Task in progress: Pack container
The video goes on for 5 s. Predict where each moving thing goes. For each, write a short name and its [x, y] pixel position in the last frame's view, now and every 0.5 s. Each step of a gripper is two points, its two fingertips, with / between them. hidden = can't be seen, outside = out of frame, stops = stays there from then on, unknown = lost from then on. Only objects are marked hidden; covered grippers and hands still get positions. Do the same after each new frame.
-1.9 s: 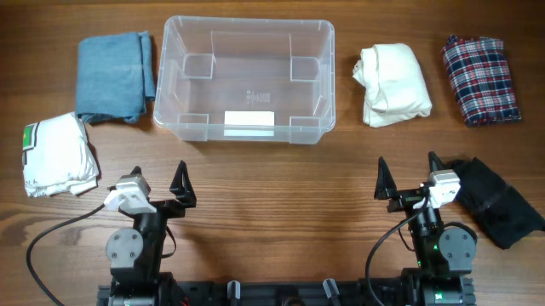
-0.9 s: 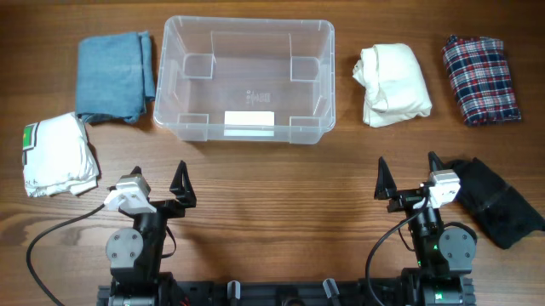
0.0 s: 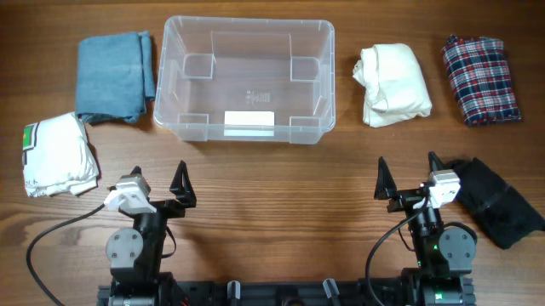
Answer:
folded cream cloth: [393, 85] [393, 85] [393, 85] [393, 85] [392, 85] [393, 77] [325, 44] [239, 47] [213, 70] [221, 82] [227, 86]
robot's right gripper: [385, 157]/[431, 153] [388, 150]/[438, 144] [369, 26]/[413, 10] [410, 65]/[445, 63] [405, 82]/[434, 79] [409, 79]/[411, 80] outside [231, 47]/[237, 47] [234, 65]/[239, 65] [223, 70]/[243, 69] [257, 52]/[273, 49]

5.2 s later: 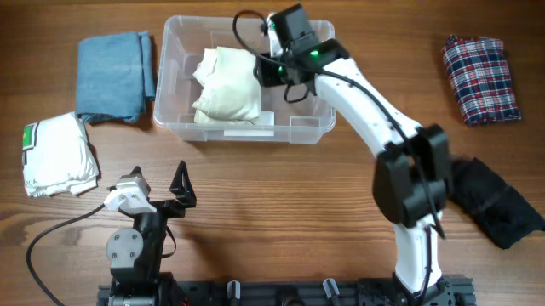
folded cream cloth: [227, 86] [222, 85] [205, 88] stops
folded plaid cloth: [481, 81] [481, 81] [481, 81] [481, 81] [481, 81] [481, 81] [470, 71] [459, 58] [370, 51] [268, 53] [275, 79]
robot's right gripper: [260, 71]/[274, 69] [252, 83]/[266, 80] [238, 85]/[252, 82] [322, 15]/[365, 7] [474, 51]/[518, 52] [457, 75]/[496, 69] [464, 80]/[488, 77] [464, 67]/[465, 67] outside [273, 49]/[274, 49] [279, 76]/[281, 76]

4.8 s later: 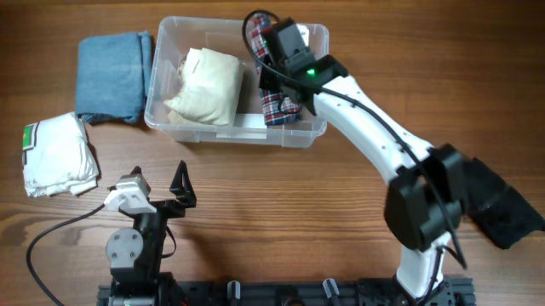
folded plaid cloth: [277, 71] [273, 90] stops
folded black garment: [491, 202] [491, 202] [491, 202] [491, 202] [491, 202] [491, 202] [485, 182] [451, 78] [313, 64] [291, 78] [290, 81]
robot's right gripper: [277, 70]/[279, 71] [259, 69]/[298, 75] [281, 59]/[328, 48] [484, 113]/[518, 156] [490, 169]/[500, 212] [509, 180]/[506, 222] [502, 206]/[503, 207] [464, 75]/[466, 76] [297, 41]/[299, 39] [294, 75]/[303, 69] [286, 38]/[325, 17]

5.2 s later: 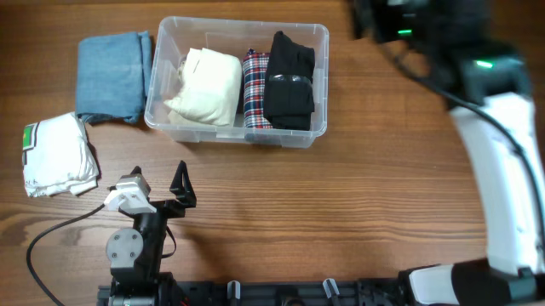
folded blue jeans: [114, 77] [114, 77] [114, 77] [114, 77] [114, 77] [115, 76] [105, 66] [146, 43] [208, 52] [213, 69] [206, 76]
robot's left gripper: [137, 169]/[180, 164] [137, 169]/[180, 164] [97, 141]/[146, 123] [38, 64]/[79, 39] [46, 91]/[66, 68] [86, 87]/[109, 73] [96, 75]/[97, 74] outside [191, 33]/[192, 32] [199, 52]/[208, 48] [179, 17]/[192, 14]
robot's right gripper: outside [484, 50]/[515, 87] [491, 52]/[522, 90] stops

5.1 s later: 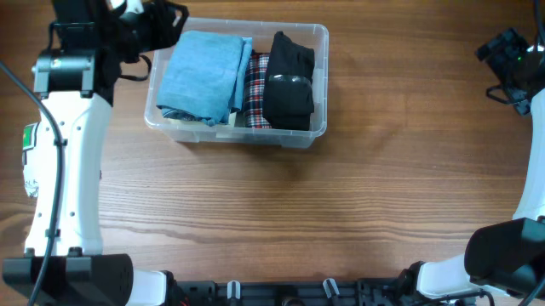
folded white shirt with green print: [59, 155] [59, 155] [59, 155] [59, 155] [59, 155] [58, 155] [79, 116] [138, 41] [182, 53] [192, 65] [206, 71]
robot's left gripper: [176, 13]/[185, 12] [102, 119]/[119, 109] [40, 154]/[73, 137] [62, 143]/[92, 132] [62, 148]/[91, 138] [69, 151]/[79, 148] [67, 121]/[68, 121] [135, 22]/[137, 22] [176, 45]/[177, 45] [175, 48]/[194, 46] [193, 58]/[199, 57]

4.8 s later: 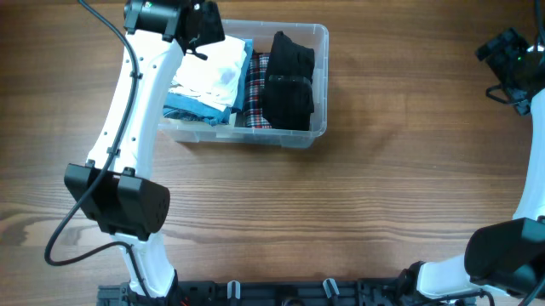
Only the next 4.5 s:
robot's left gripper: [181, 33]/[211, 27] [210, 84]/[211, 84] [210, 78]/[222, 76] [110, 97]/[174, 92] [25, 165]/[94, 150] [99, 148]/[150, 144] [122, 155]/[169, 154] [138, 165]/[180, 161] stops
robot's right gripper: [492, 52]/[522, 90] [492, 52]/[522, 90] [492, 52]/[522, 90] [492, 52]/[522, 90] [492, 52]/[522, 90] [492, 52]/[522, 90] [492, 52]/[522, 90] [492, 52]/[522, 90] [492, 52]/[522, 90] [454, 33]/[492, 68]

